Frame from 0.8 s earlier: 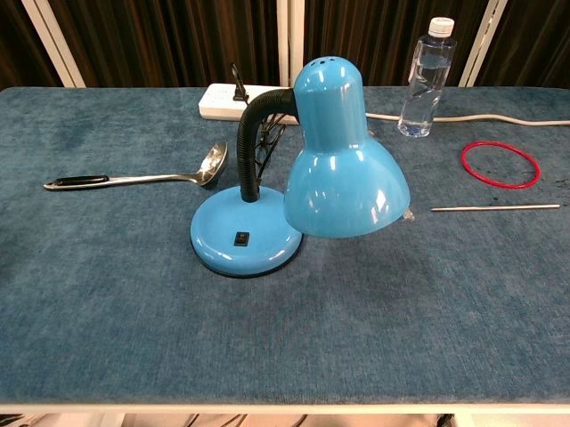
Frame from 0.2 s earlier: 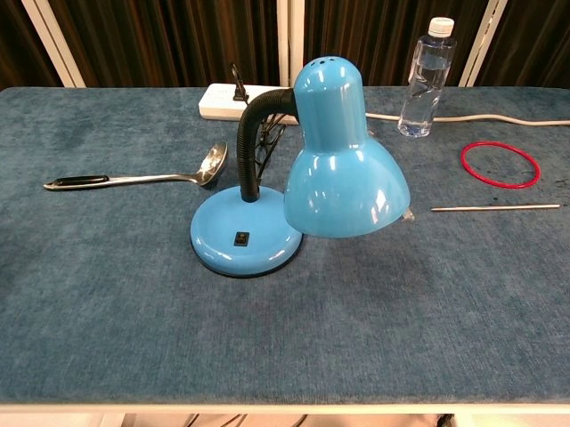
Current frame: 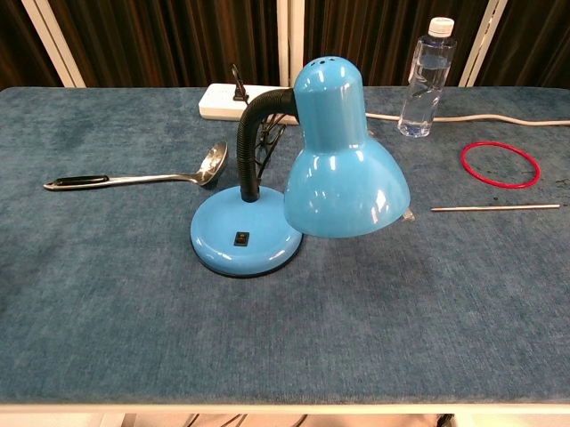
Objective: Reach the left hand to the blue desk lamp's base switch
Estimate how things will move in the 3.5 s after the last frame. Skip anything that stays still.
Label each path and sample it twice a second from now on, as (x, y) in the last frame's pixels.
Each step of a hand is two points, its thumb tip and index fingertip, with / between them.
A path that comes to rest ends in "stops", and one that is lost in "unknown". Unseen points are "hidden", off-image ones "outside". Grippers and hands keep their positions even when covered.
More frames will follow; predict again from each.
white robot hand with black fingers: outside (60, 279)/(123, 202) (132, 297)/(196, 224) (168, 294)/(230, 224) (184, 301)/(244, 234) (184, 303)/(244, 240) (184, 302)/(242, 243) (187, 300)/(242, 246)

